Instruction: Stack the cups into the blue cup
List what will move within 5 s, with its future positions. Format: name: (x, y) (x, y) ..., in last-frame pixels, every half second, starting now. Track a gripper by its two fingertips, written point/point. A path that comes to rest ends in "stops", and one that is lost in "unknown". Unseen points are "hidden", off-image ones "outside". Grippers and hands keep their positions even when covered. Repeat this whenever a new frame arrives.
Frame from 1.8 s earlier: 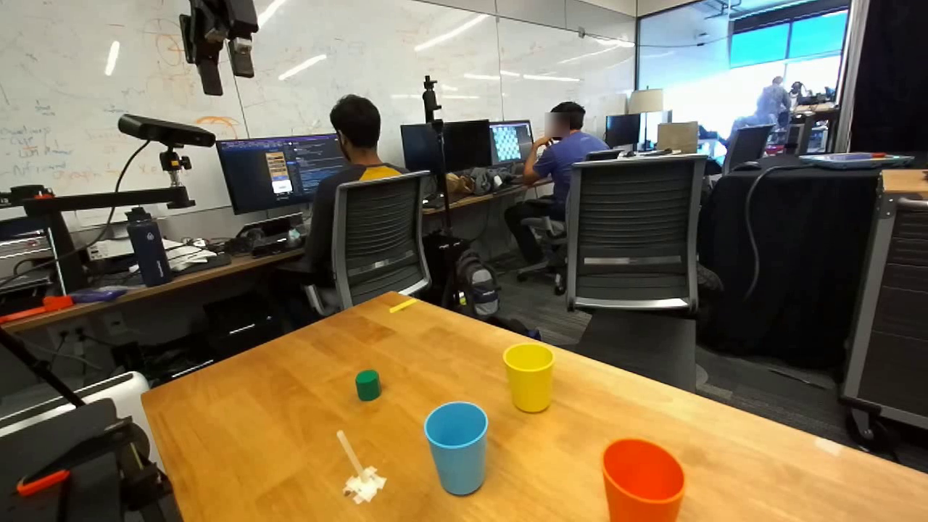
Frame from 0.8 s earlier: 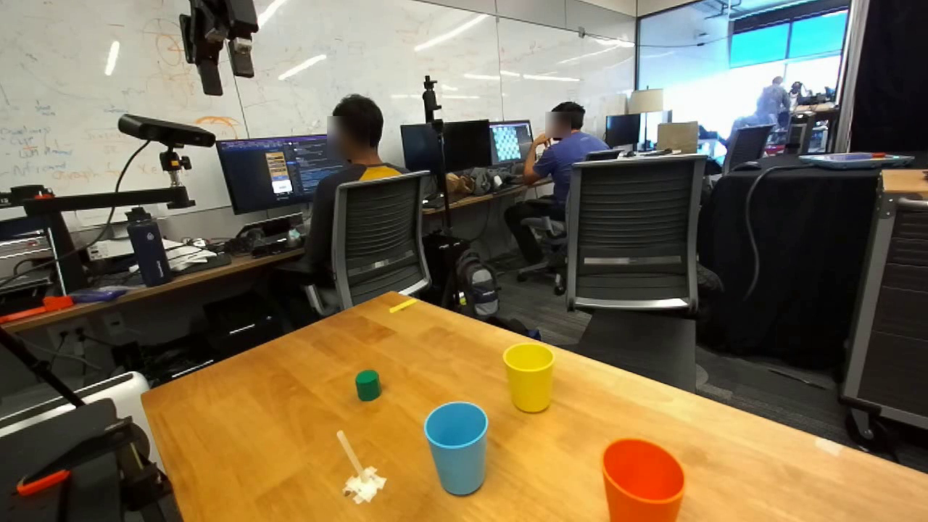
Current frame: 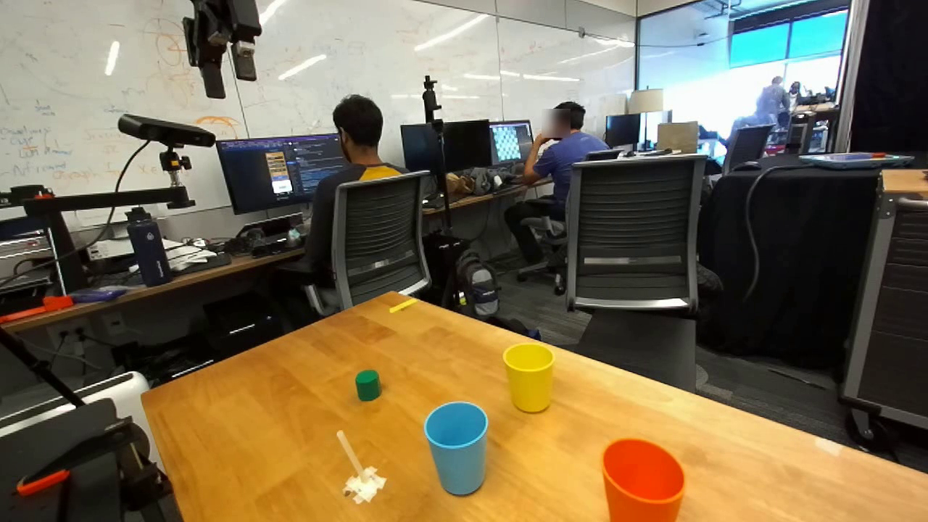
gripper: (246, 81)/(218, 97) (277, 80)/(253, 97) (315, 20)/(292, 44) outside/(320, 9) (411, 4)/(384, 29) (462, 40)/(431, 62) (466, 95)/(437, 109) (451, 127)/(425, 138) (451, 127)/(425, 138) (441, 129)/(415, 139) (444, 131)/(418, 142)

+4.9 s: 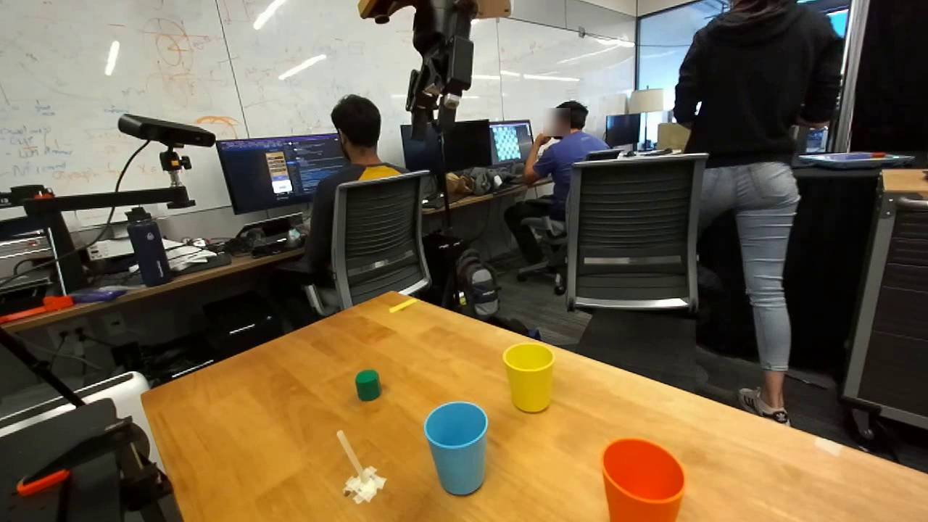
gripper: (444, 130)/(418, 141) (458, 142)/(431, 153) (487, 183)/(461, 191) (493, 224)/(471, 228) (496, 261)/(477, 263) (506, 290)/(487, 291) (482, 280)/(461, 283) (441, 199)/(421, 211) (399, 168)/(384, 179) (435, 168)/(423, 174) (476, 163)/(461, 164)

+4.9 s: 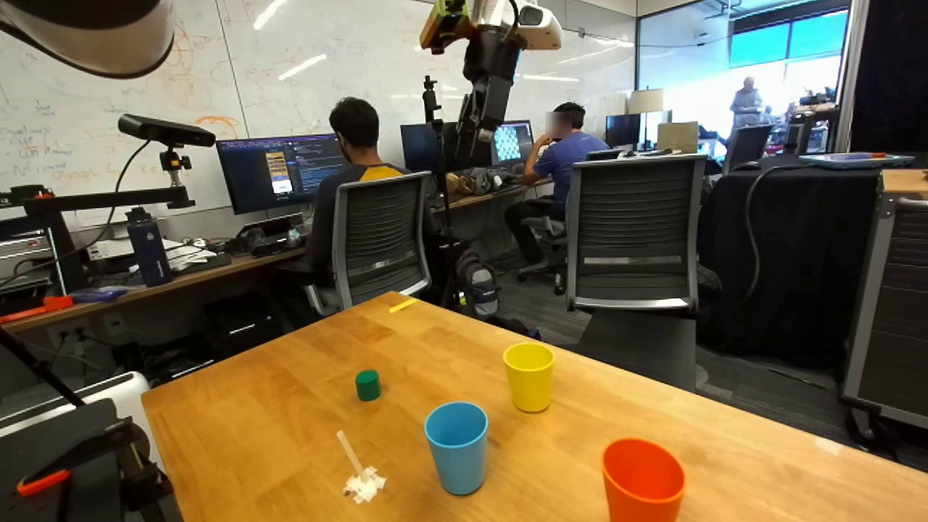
gripper: (477, 161)/(461, 162) (477, 168)/(461, 169) (533, 193)/(512, 196) (561, 229)/(536, 232) (550, 254)/(525, 255) (544, 277)/(519, 277) (537, 303)/(511, 304) (544, 296)/(516, 298) (541, 266)/(511, 272) (532, 294)/(498, 300) (521, 326)/(485, 330)

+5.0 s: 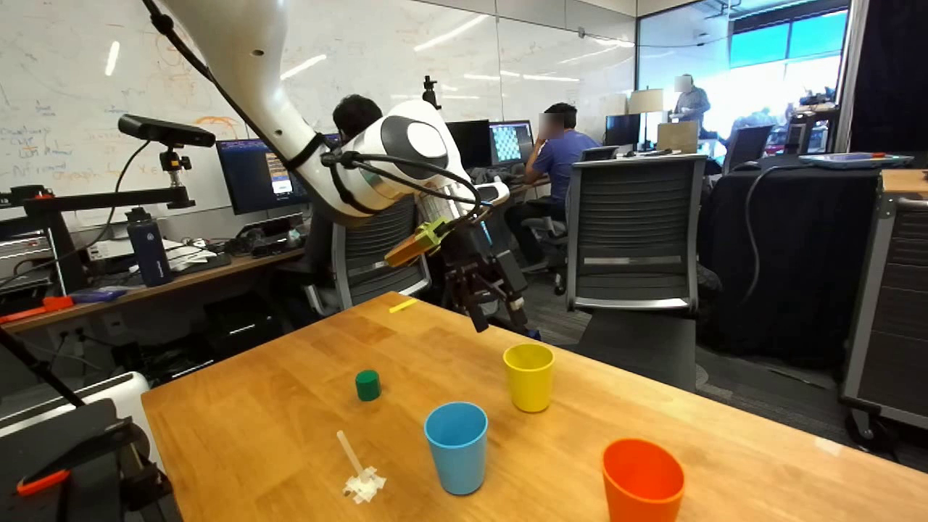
yellow plastic cup: (529, 377) (529, 377) (529, 377) (529, 377) (529, 377) (529, 377) (530, 377) (534, 376) (534, 359) (534, 342) (527, 326)
gripper: (521, 326)/(485, 330) (513, 319)/(478, 325) (511, 314)/(478, 321) (526, 322)/(493, 330) (533, 340)/(500, 348) (534, 349)/(501, 356) (533, 361)/(508, 365) (528, 364)/(521, 365) (530, 364)/(527, 364) (534, 338)/(532, 338) (514, 313)/(510, 313)

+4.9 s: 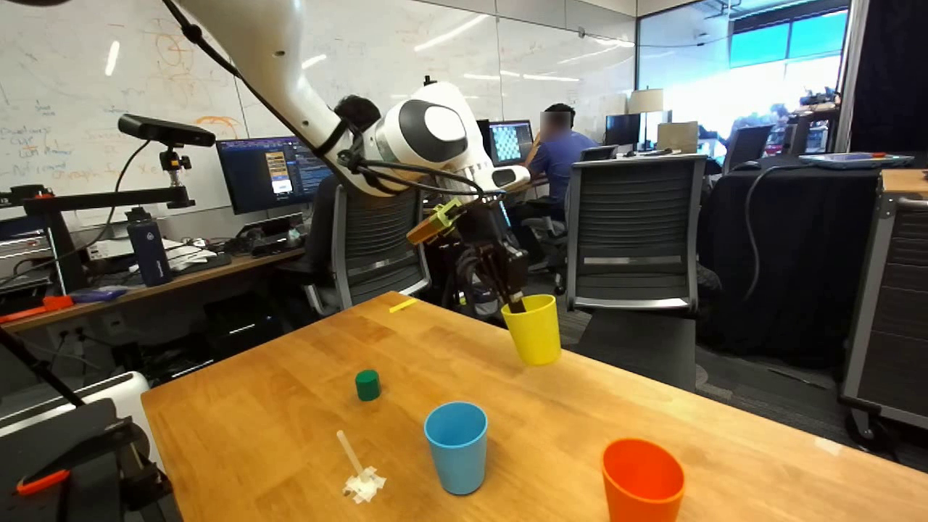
yellow plastic cup: (534, 329) (508, 319) (493, 319) (496, 333) (497, 346) (489, 357) (478, 361) (471, 367) (463, 365) (455, 363) (449, 368)
gripper: (521, 318)/(518, 318) (494, 304)/(492, 304) (478, 302)/(476, 303) (483, 314)/(481, 314) (479, 333)/(477, 333) (468, 344)/(466, 344) (454, 350)/(452, 351) (449, 357)/(447, 358) (446, 354)/(444, 355) (432, 355)/(430, 357) (424, 362)/(422, 363)

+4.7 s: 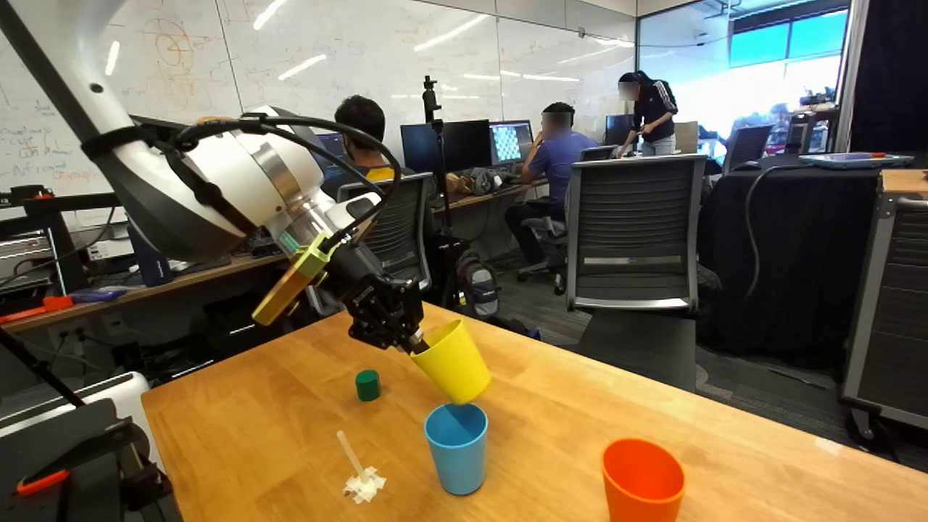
yellow plastic cup: (451, 362) (447, 373) (443, 383) (439, 393) (439, 398) (445, 408) (452, 420) (457, 428) stops
gripper: (428, 358)/(425, 360) (422, 366)/(419, 368) (418, 374)/(416, 376) (414, 391)/(411, 392) (413, 397)/(411, 399) (426, 387)/(405, 400) (441, 360)/(400, 384) (458, 295)/(416, 314) (468, 209)/(429, 221) (474, 100)/(439, 107) (483, 32)/(448, 48)

